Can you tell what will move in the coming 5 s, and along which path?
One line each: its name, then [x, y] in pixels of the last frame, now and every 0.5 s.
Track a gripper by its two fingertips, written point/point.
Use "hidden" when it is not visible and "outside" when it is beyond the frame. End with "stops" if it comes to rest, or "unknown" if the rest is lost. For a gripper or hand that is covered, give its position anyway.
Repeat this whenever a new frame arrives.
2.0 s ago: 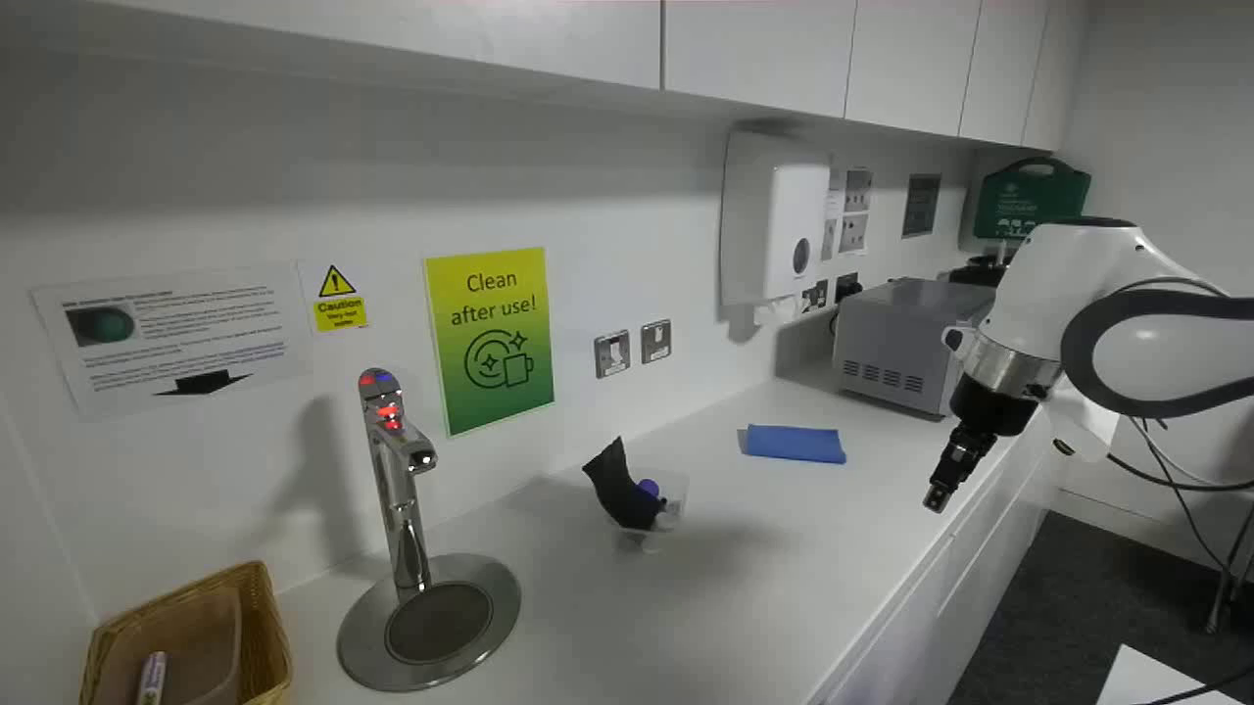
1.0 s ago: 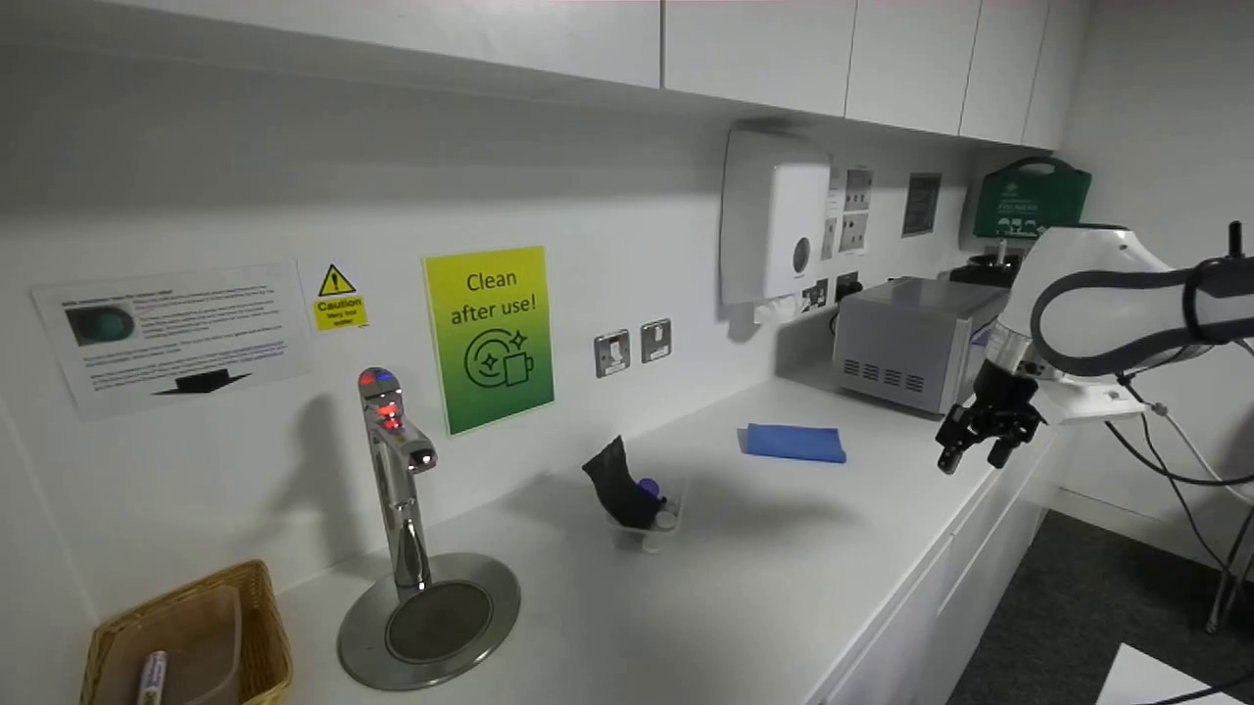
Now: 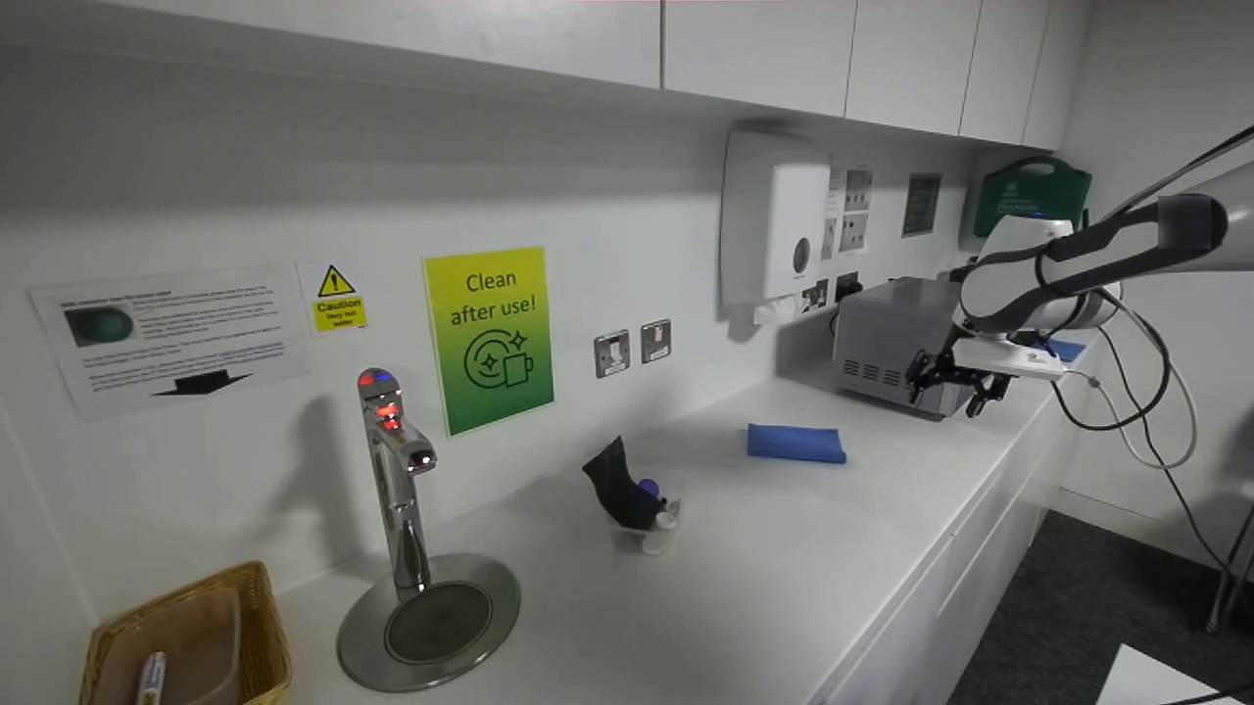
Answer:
gripper: [966, 413]/[914, 405] [964, 417]/[912, 407] [941, 408]/[892, 393] [894, 403]/[850, 391] [865, 402]/[823, 393] [843, 416]/[802, 408] [831, 427]/[797, 421] [824, 434]/[814, 432] [818, 432]/[817, 432] [814, 439]/[814, 439] [814, 444]/[814, 444]

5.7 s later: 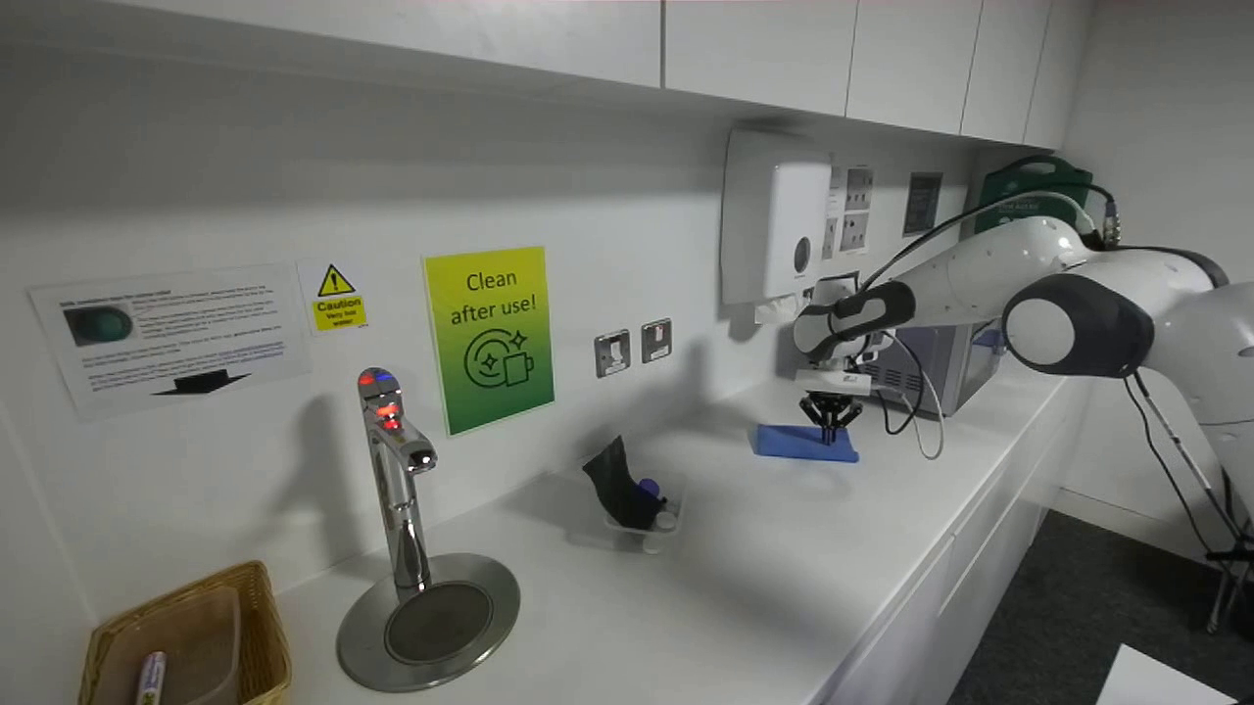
blue cloth: [805, 443] [811, 446] [811, 446] [811, 446] [811, 446] [811, 446] [811, 446] [812, 446] [820, 449] [837, 458] [858, 465]
gripper: [828, 442]/[828, 442] [840, 442]/[840, 442] [847, 432]/[847, 432] [851, 412]/[850, 412] [831, 416]/[831, 416] [823, 423]/[822, 423] [817, 437]/[817, 437] [818, 445]/[818, 445] [824, 447]/[824, 447] [843, 458]/[843, 458] [864, 464]/[863, 463]

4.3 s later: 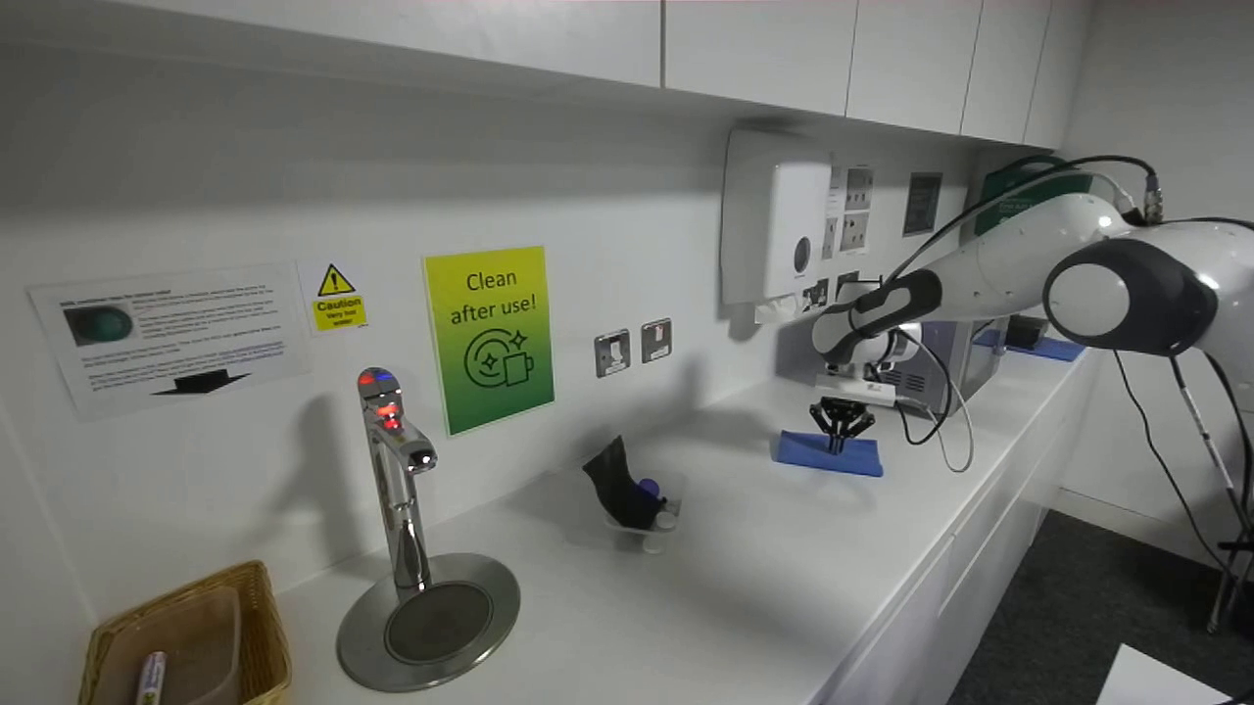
blue cloth: [829, 452] [847, 463] [866, 468] [872, 472] [872, 472] [872, 472] [872, 472] [868, 469] [852, 465] [831, 461] [817, 455]
gripper: [834, 452]/[834, 452] [854, 462]/[853, 462] [872, 466]/[871, 466] [877, 472]/[877, 472] [873, 471]/[873, 471] [881, 469]/[880, 469] [890, 472]/[890, 472] [886, 473]/[885, 473] [872, 469]/[871, 469] [846, 465]/[845, 465] [826, 454]/[826, 454]

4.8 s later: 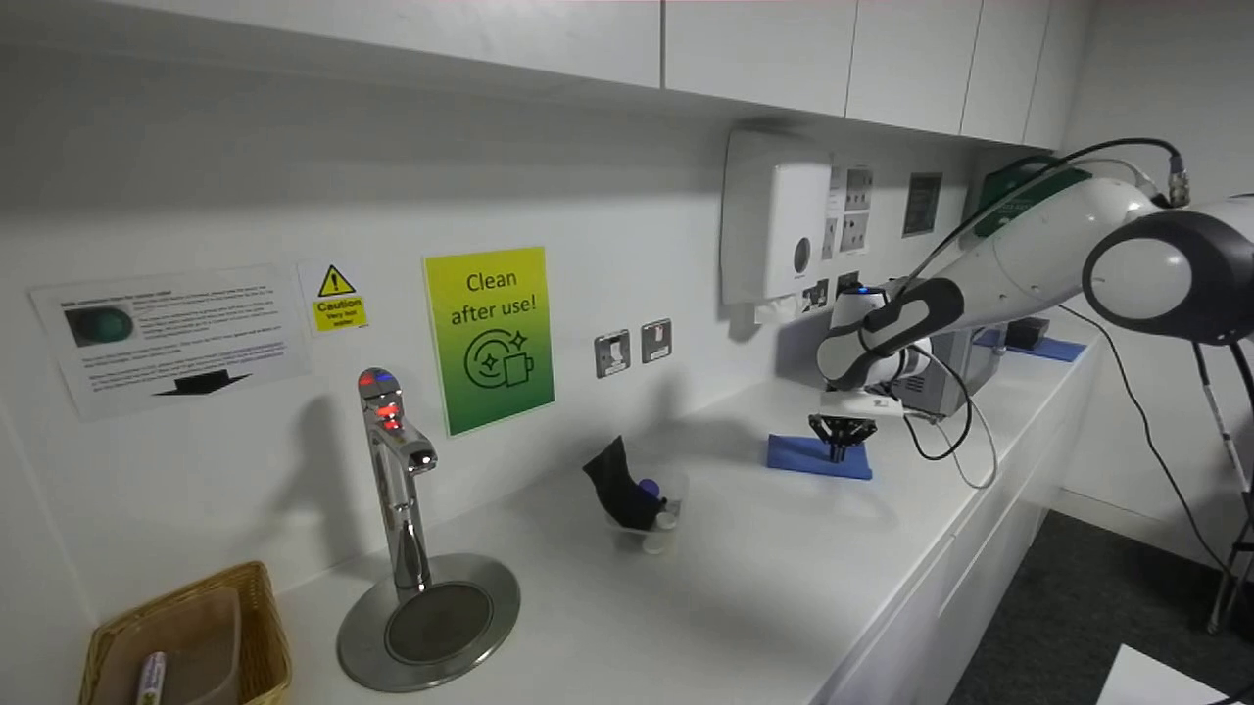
blue cloth: [819, 456] [813, 453] [807, 450] [811, 451] [818, 454] [840, 468] [863, 479] [876, 489] [870, 493] [848, 499] [846, 499]
gripper: [836, 460]/[835, 460] [811, 448]/[811, 448] [790, 445]/[790, 445] [795, 450]/[794, 450] [802, 454]/[802, 454] [825, 469]/[825, 469] [847, 479]/[847, 479] [865, 492]/[864, 492] [855, 495]/[855, 495] [828, 502]/[827, 502] [819, 498]/[818, 498]

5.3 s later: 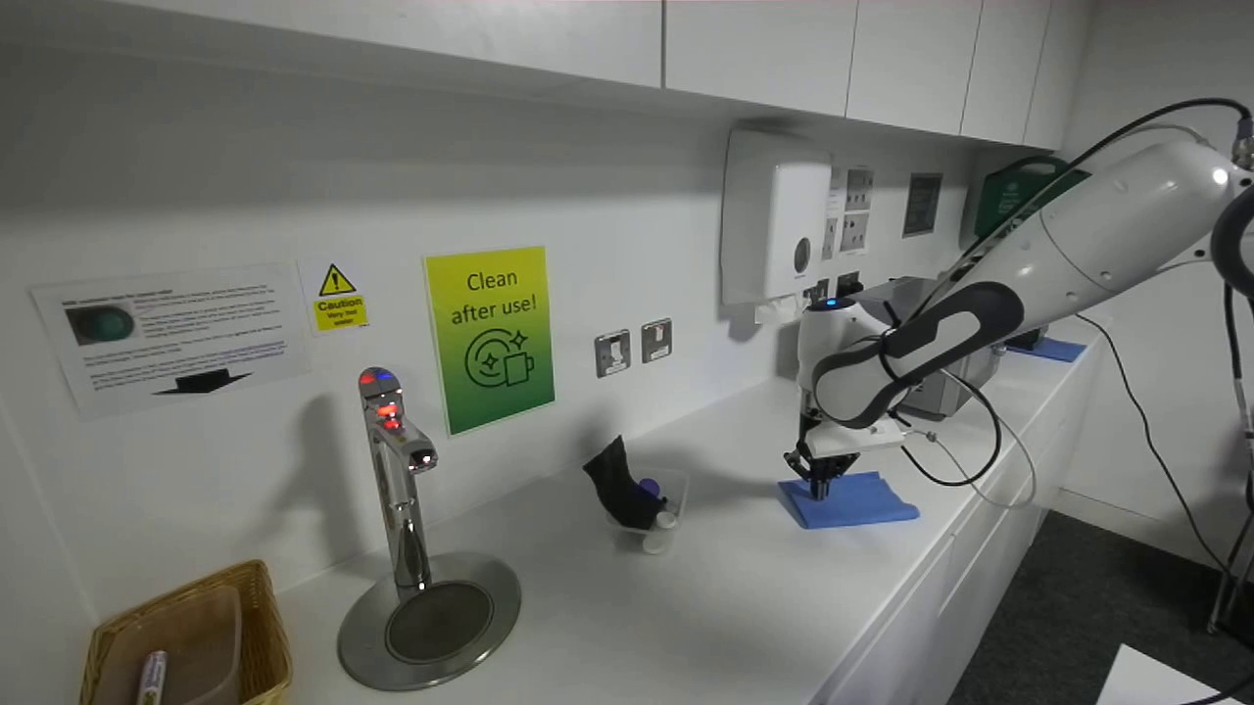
blue cloth: [846, 499] [846, 499] [835, 492] [812, 486] [776, 488] [761, 492] [769, 497] [777, 502] stops
gripper: [818, 496]/[817, 496] [825, 498]/[824, 498] [813, 491]/[813, 491] [792, 485]/[791, 485] [753, 486]/[753, 486] [742, 492]/[741, 492] [764, 504]/[763, 504] [804, 516]/[804, 516] [813, 491]/[813, 491] [806, 488]/[806, 488] [800, 495]/[799, 495]

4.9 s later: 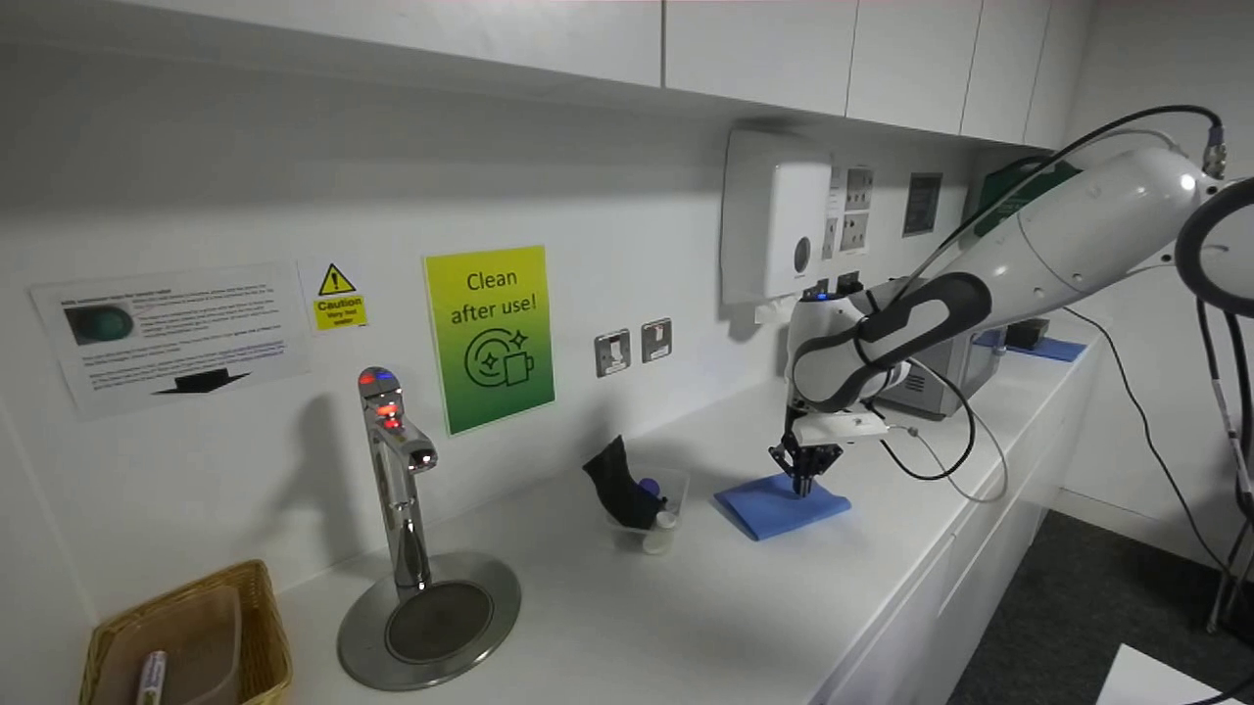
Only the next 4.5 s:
blue cloth: [780, 503] [783, 503] [800, 500] [842, 491] [866, 484] [891, 477] stops
gripper: [800, 494]/[800, 494] [799, 497]/[799, 497] [814, 494]/[814, 494] [861, 487]/[860, 487] [918, 477]/[917, 477] [934, 461]/[933, 461] [921, 408]/[920, 408] [888, 397]/[888, 397] [887, 436]/[887, 436] [901, 456]/[901, 456]

